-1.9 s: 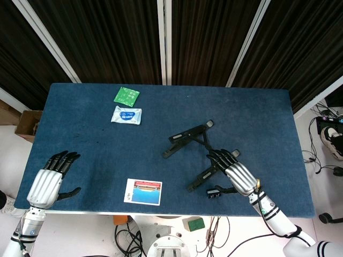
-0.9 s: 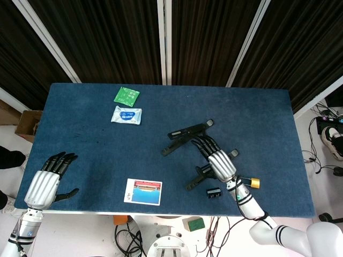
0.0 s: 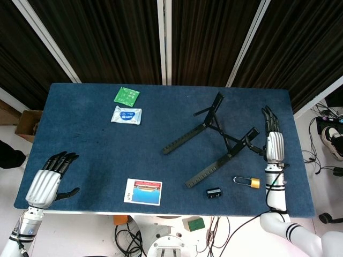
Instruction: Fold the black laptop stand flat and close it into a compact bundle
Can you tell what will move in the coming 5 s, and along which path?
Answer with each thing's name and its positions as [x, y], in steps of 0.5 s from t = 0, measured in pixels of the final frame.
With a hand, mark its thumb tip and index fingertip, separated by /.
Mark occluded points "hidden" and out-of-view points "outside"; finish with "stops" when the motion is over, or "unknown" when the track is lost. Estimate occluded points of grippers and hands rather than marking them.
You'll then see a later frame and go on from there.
black folding laptop stand: [212, 143] [210, 144] [211, 144] [211, 144] [211, 143] [210, 142] [210, 142] [210, 142] [207, 145] [203, 149] [201, 152]
left robot hand: [79, 188]/[79, 155] [78, 188]/[77, 155] [76, 190]/[75, 157] [74, 192]/[72, 159] [71, 193]/[69, 159] [70, 193]/[66, 160] [72, 191]/[69, 158] [76, 189]/[74, 156] [76, 188]/[75, 155] [77, 185]/[77, 151] [78, 182]/[79, 149]
right robot hand: [249, 145]/[262, 109] [236, 154]/[246, 122] [202, 154]/[204, 122] [190, 134]/[195, 105] [191, 127]/[199, 102] [188, 136]/[192, 109] [212, 158]/[212, 127] [242, 158]/[251, 123] [238, 170]/[245, 131] [223, 188]/[222, 147] [220, 193]/[217, 152]

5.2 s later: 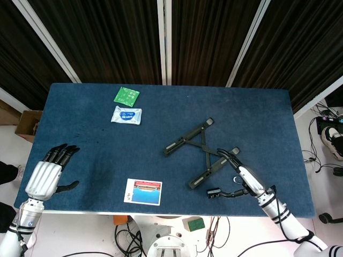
black folding laptop stand: [201, 153] [200, 154] [200, 154] [200, 154] [185, 147] [180, 146] [180, 146] [180, 146] [180, 146] [180, 146] [180, 149]
left robot hand: [79, 182]/[80, 149] [83, 179]/[87, 146] [115, 164]/[125, 133] [114, 166]/[124, 135] [110, 166]/[120, 135] [110, 145]/[118, 115] [130, 136]/[140, 109] [143, 141]/[153, 114] [147, 143]/[158, 117] [149, 146]/[161, 120] [152, 149]/[165, 125]
right robot hand: [220, 193]/[217, 152] [220, 192]/[214, 154] [244, 174]/[235, 142] [236, 162]/[226, 133] [215, 147]/[206, 121] [213, 154]/[199, 127] [215, 163]/[204, 145] [212, 160]/[202, 142] [212, 157]/[203, 138] [211, 157]/[201, 139] [207, 156]/[198, 139]

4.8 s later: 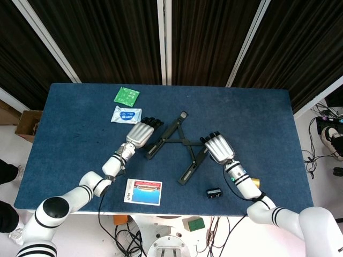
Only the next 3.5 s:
black folding laptop stand: [181, 147] [179, 152] [180, 157] [181, 160] [181, 160] [181, 160] [181, 157] [179, 157]
left robot hand: [151, 148]/[163, 123] [154, 150]/[167, 127] [159, 158]/[174, 136] [161, 163]/[174, 138] [133, 150]/[143, 119] [123, 152]/[130, 120] [113, 154]/[118, 122] [82, 155]/[81, 122]
right robot hand: [210, 156]/[200, 139] [204, 157]/[194, 140] [197, 158]/[188, 142] [195, 161]/[183, 145] [182, 169]/[170, 155] [179, 168]/[165, 154] [178, 165]/[167, 153] [190, 162]/[172, 142]

